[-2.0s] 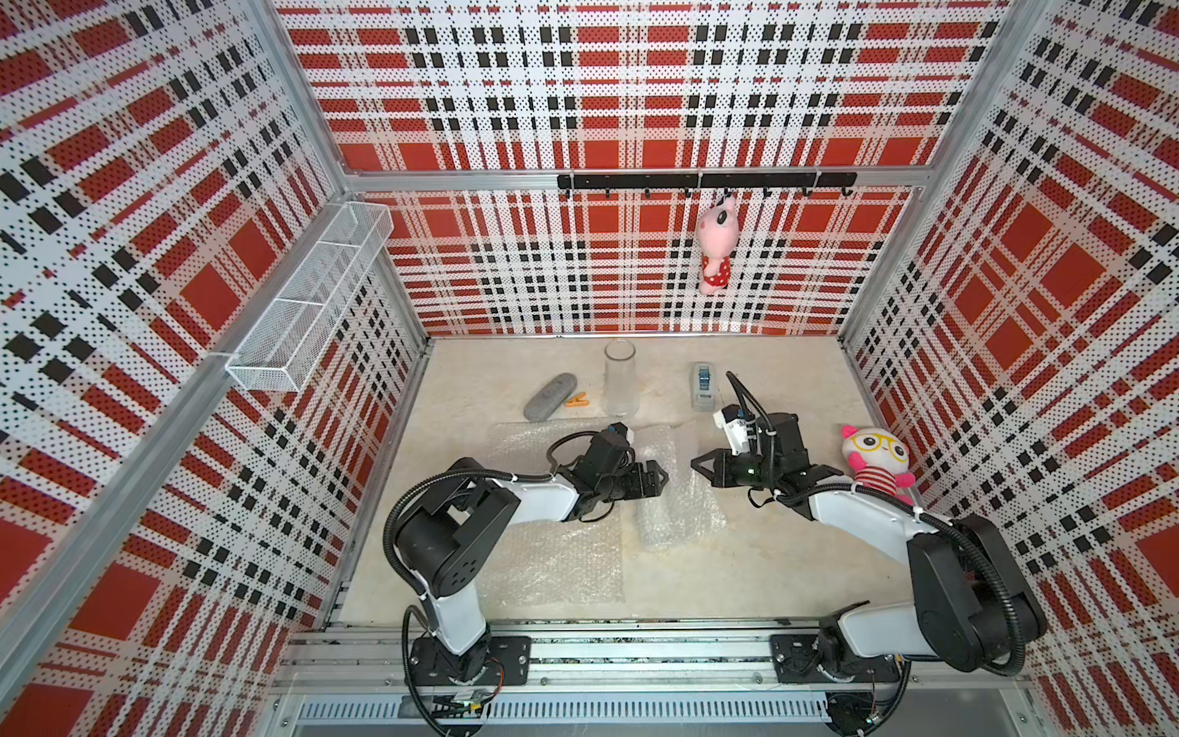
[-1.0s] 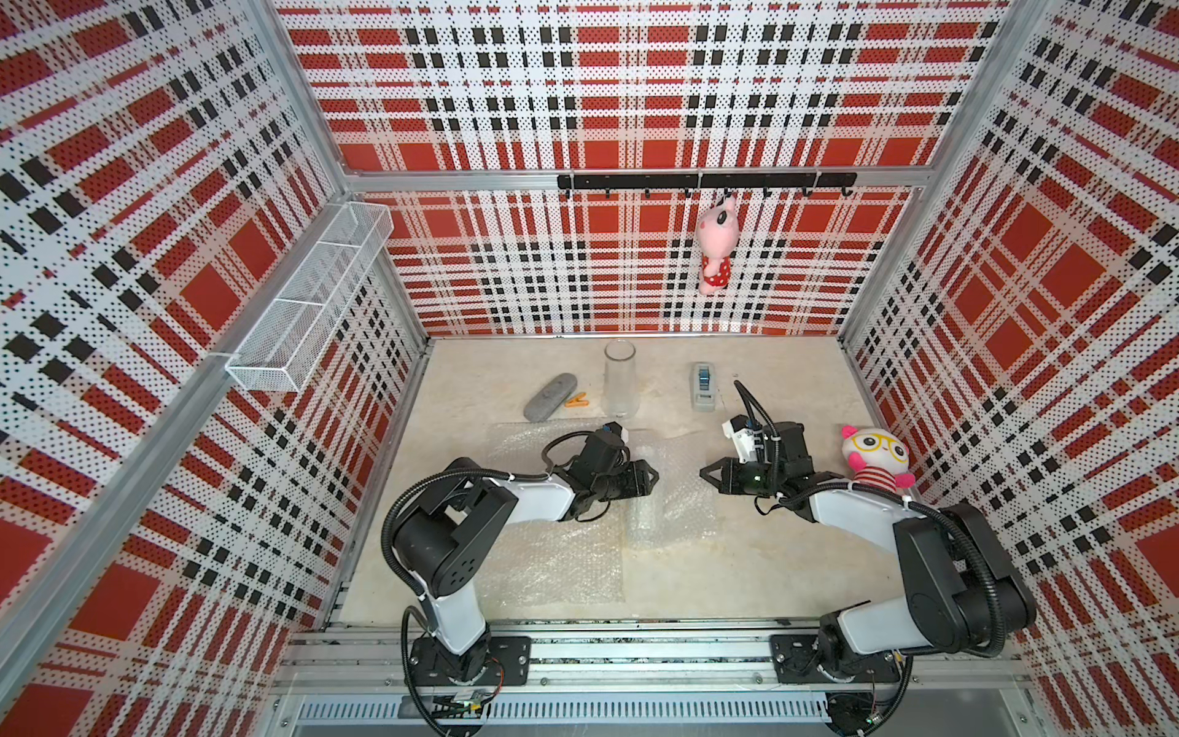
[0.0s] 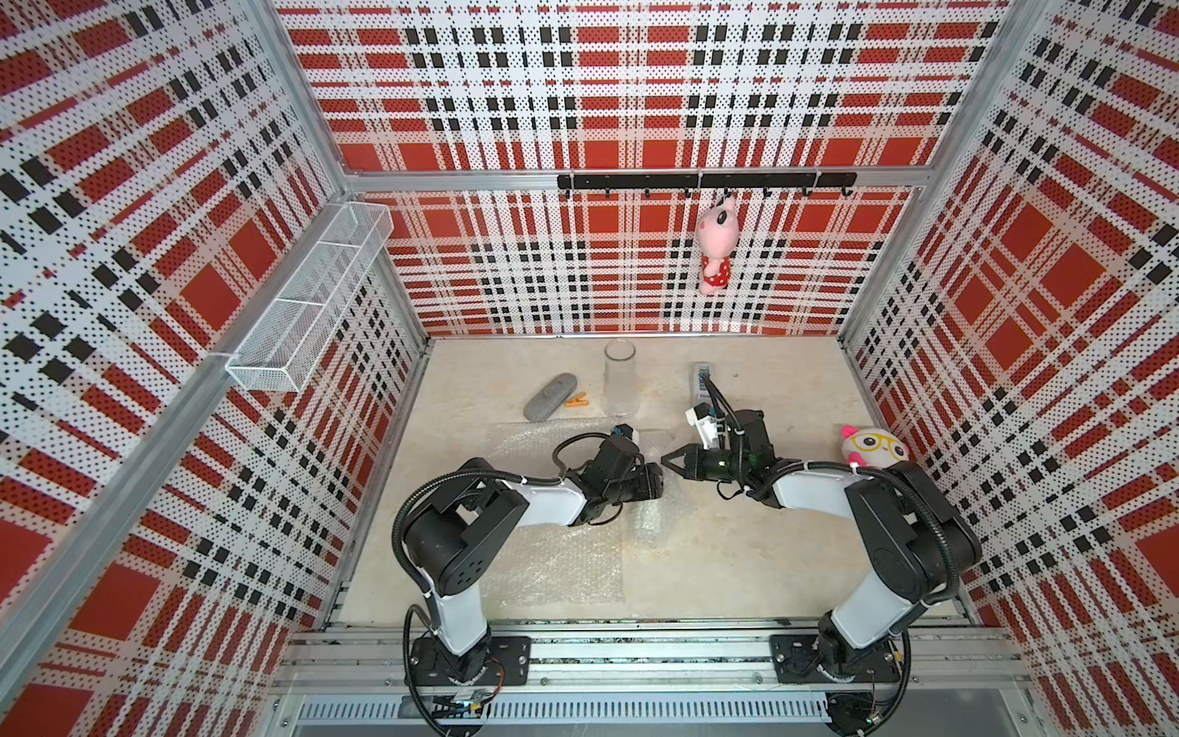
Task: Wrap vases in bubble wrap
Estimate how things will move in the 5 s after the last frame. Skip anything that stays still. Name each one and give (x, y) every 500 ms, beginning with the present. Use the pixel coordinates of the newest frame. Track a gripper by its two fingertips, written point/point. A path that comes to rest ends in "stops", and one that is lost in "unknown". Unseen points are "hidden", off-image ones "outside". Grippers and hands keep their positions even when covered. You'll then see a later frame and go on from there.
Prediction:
robot's left gripper: (644, 483)/(668, 480) (642, 485)/(666, 481) (633, 494)/(664, 491) (622, 503)/(655, 496) (636, 513)/(668, 505) (641, 511)/(661, 505) (642, 511)/(662, 506) (645, 513)/(665, 508) (646, 513)/(667, 509) (648, 513)/(670, 511) (628, 512)/(660, 507)
robot's right gripper: (663, 460)/(664, 460) (651, 461)/(653, 462) (634, 461)/(637, 461) (633, 462)/(635, 462) (633, 462)/(634, 463) (634, 462)/(637, 463) (682, 436)/(686, 437) (668, 482)/(684, 485) (647, 483)/(665, 486) (642, 475)/(660, 479) (640, 473)/(659, 477)

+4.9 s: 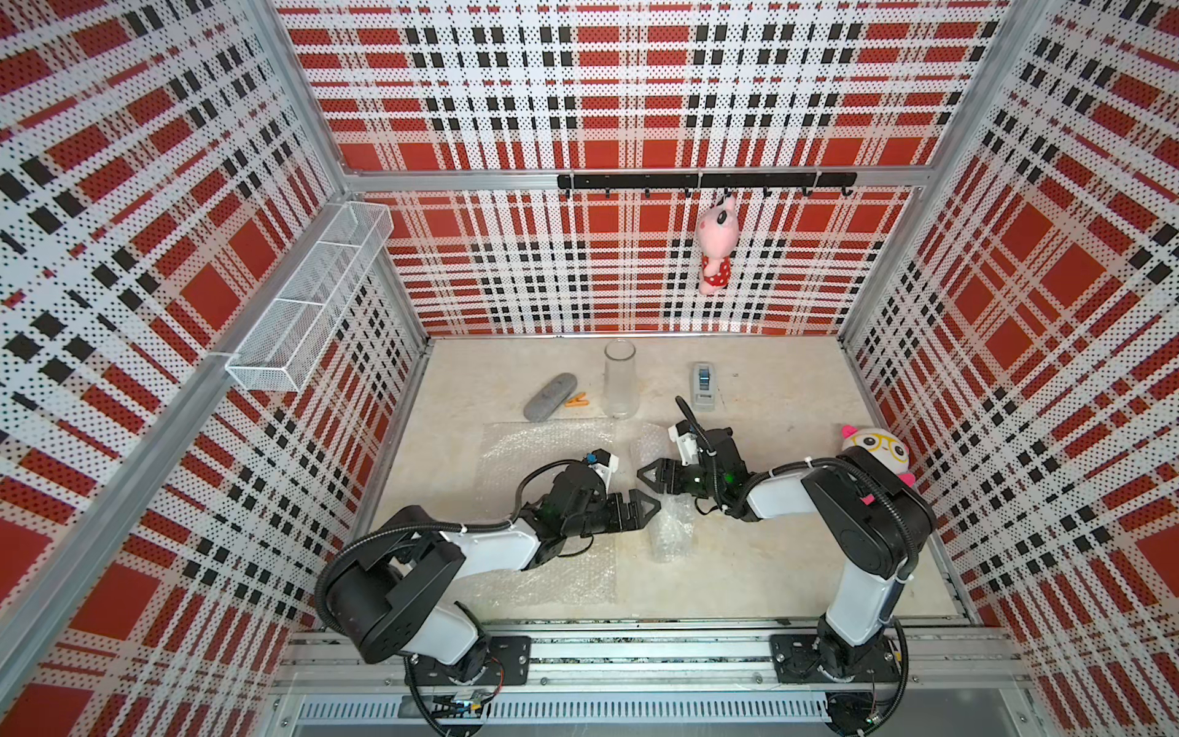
robot's left gripper: (628, 512)/(660, 507) (639, 521)/(672, 514) (655, 515)/(684, 506) stops
robot's right gripper: (640, 474)/(659, 477) (642, 474)/(661, 479) (645, 474)/(663, 481) (650, 473)/(668, 481) (694, 413)/(723, 419) (712, 378)/(723, 380) (703, 375)/(714, 377) (698, 385)/(708, 387) stops

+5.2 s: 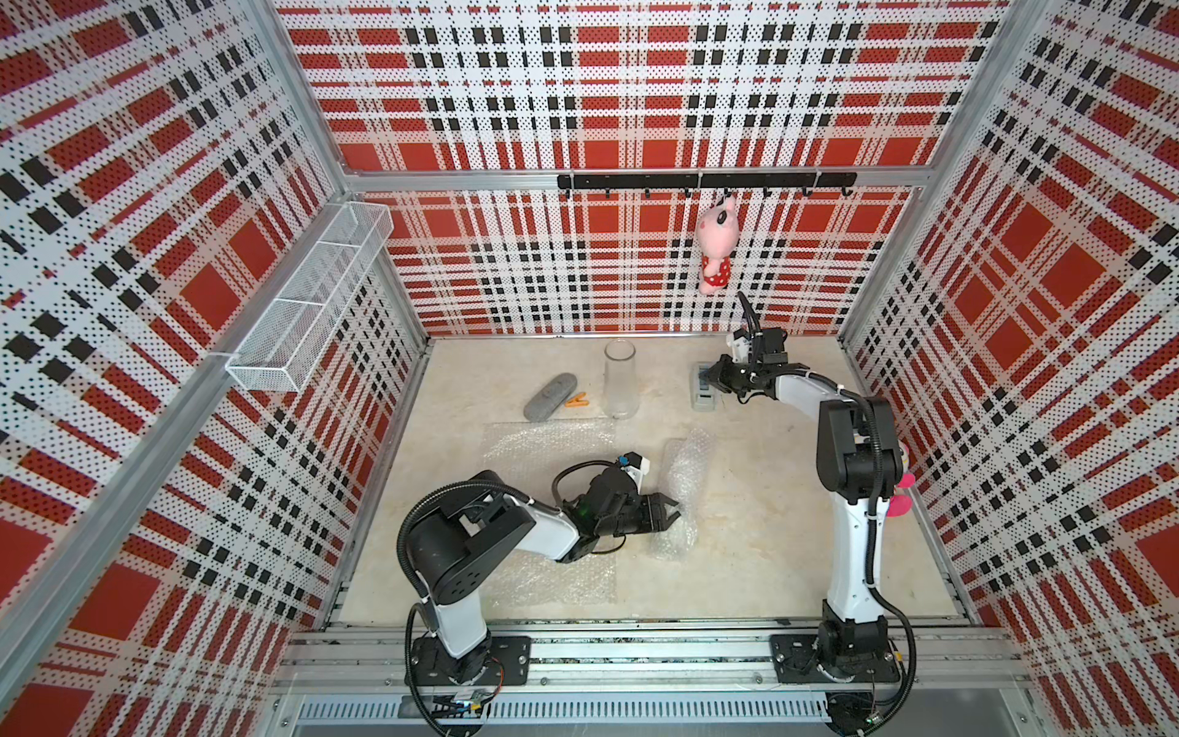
robot's right gripper: (700, 375)/(701, 376) (704, 377)/(706, 378) (708, 405)/(709, 406) (709, 414)/(711, 415) (732, 416)/(733, 416) (716, 414)/(732, 419) (697, 402)/(716, 404) (692, 411)/(706, 412) (705, 415)/(706, 415) (713, 411)/(715, 411) (720, 408)/(722, 409)

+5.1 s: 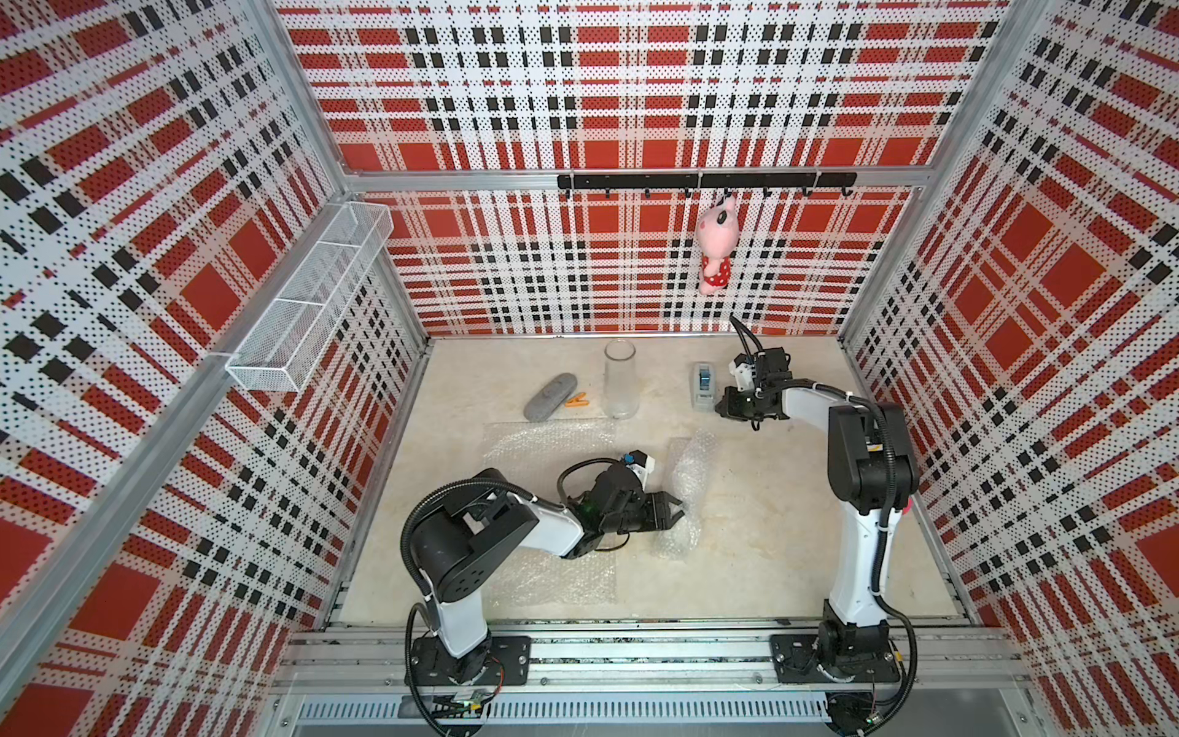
robot's right gripper: (721, 408)/(722, 409) (740, 411)/(742, 411) (736, 403)/(737, 404) (708, 434)/(710, 435) (723, 420)/(725, 420) (744, 416)/(746, 417) (775, 419)/(776, 420) (721, 421)/(722, 421) (698, 470)/(699, 470) (703, 484)/(705, 484) (702, 497)/(704, 496)

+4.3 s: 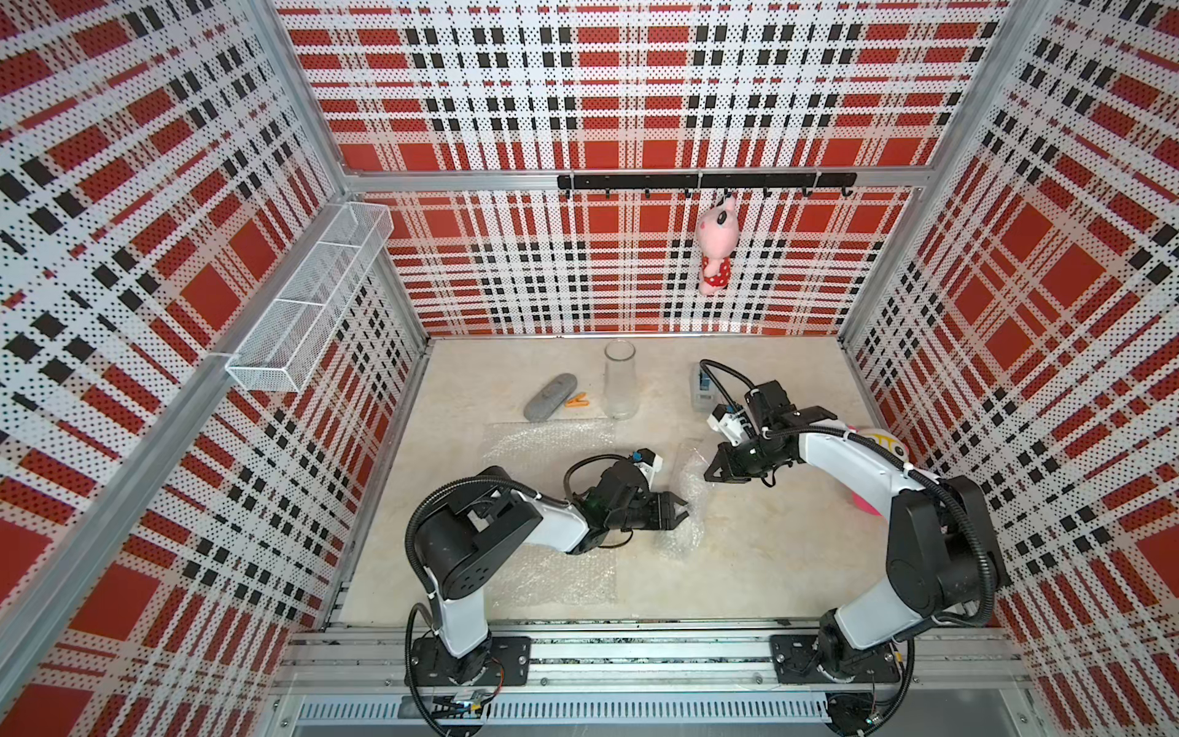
robot's left gripper: (672, 510)/(691, 510) (675, 509)/(696, 510) (673, 507)/(695, 509) (650, 506)/(687, 508) (625, 499)/(658, 490) (643, 497)/(665, 494) (610, 488)/(643, 479) (641, 477)/(672, 469) (648, 477)/(679, 469) (663, 474)/(673, 470) (667, 476)/(672, 474)
robot's right gripper: (706, 478)/(707, 478) (699, 496)/(701, 496) (705, 500)/(707, 499) (705, 507)/(707, 507) (701, 500)/(703, 500) (687, 483)/(689, 482) (686, 483)/(688, 482) (684, 482)/(686, 482) (684, 482)/(685, 481) (681, 482)/(684, 482) (685, 464)/(715, 459)

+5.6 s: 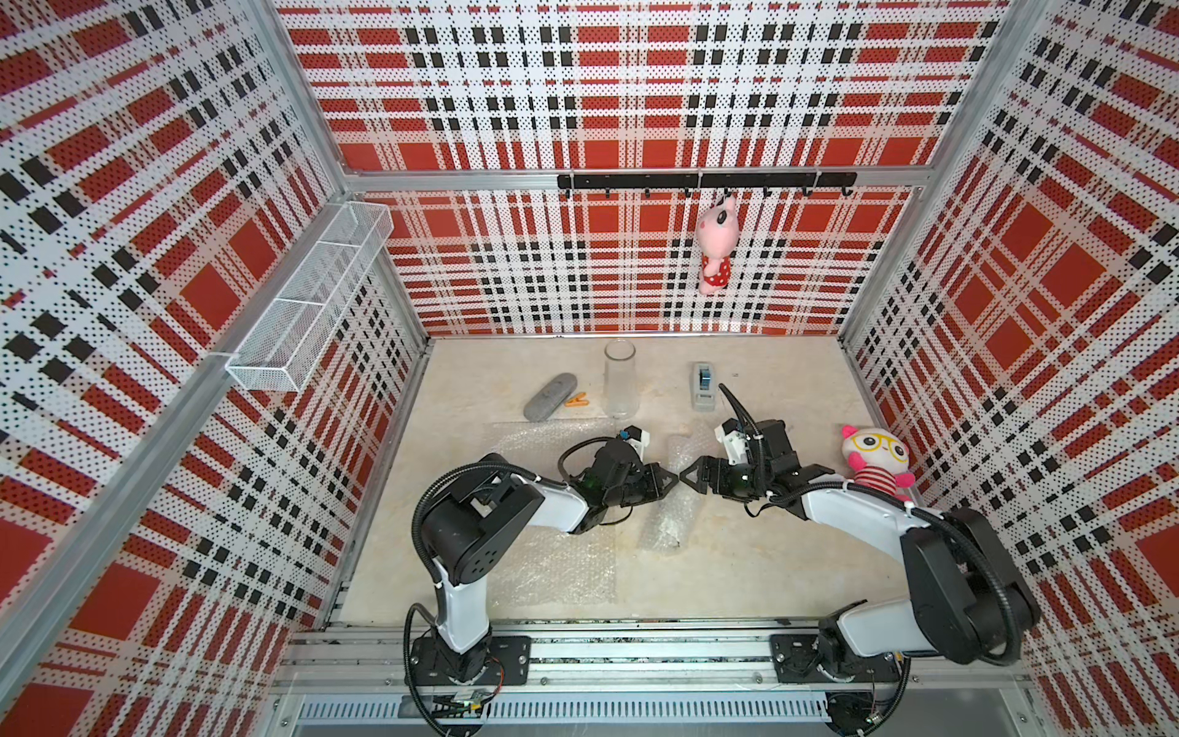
clear ribbed glass vase: (678, 496) (689, 496) (689, 496) (695, 499) (695, 499) (693, 499) (694, 499) (696, 499) (694, 502) (741, 446) (771, 405)
bubble wrap sheet: (678, 492) (689, 494) (689, 494) (693, 496) (693, 496) (690, 496) (692, 497) (695, 499) (694, 502) (742, 447) (772, 407)
robot's left gripper: (674, 481)/(679, 480) (671, 478)/(675, 477) (673, 479)/(674, 479) (670, 484)/(686, 479) (666, 482)/(681, 478) (636, 469)/(662, 460) (589, 477)/(615, 466) (591, 478)/(615, 468) (592, 479)/(615, 469) stops
robot's right gripper: (681, 476)/(710, 484) (687, 467)/(690, 468) (687, 467)/(689, 468) (684, 459)/(718, 460) (684, 474)/(708, 476) (687, 459)/(727, 457) (654, 471)/(697, 455) (652, 488)/(694, 471) (666, 490)/(692, 478) (739, 430)/(766, 432) (755, 383)/(780, 386)

